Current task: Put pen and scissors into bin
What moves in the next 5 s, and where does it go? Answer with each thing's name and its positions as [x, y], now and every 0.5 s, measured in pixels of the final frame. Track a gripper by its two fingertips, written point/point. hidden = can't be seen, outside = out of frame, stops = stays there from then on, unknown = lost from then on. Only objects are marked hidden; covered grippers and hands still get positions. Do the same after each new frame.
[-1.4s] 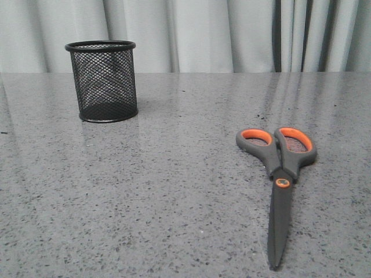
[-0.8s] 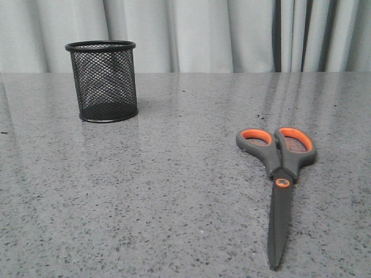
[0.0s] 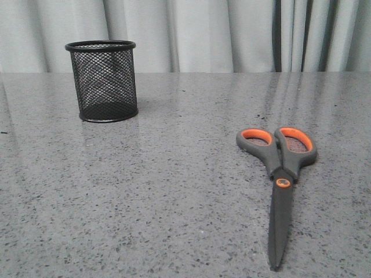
pink pen: hidden hidden hidden hidden hidden [1, 86] [52, 51] [103, 17] [110, 30] [108, 51] [107, 68]
robot's left gripper: outside outside outside outside [2, 136]/[21, 130] [40, 89]/[45, 87] outside outside [156, 17]/[160, 16] outside outside

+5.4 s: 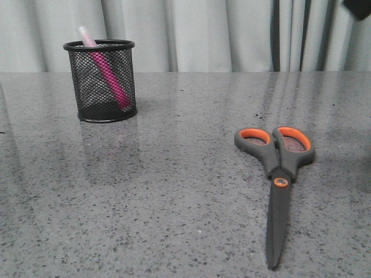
grey and orange scissors: [280, 181] [278, 181] [277, 180] [275, 180] [229, 82] hidden hidden [101, 30] [101, 37] [101, 43] [101, 43]
robot's right gripper: [349, 6]/outside [277, 121]/[328, 132] [238, 162]/[289, 171] [254, 185]/[293, 188] [240, 131]/[256, 131] outside [110, 22]/[122, 24] [102, 29]/[114, 31] [88, 32]/[117, 35] outside outside

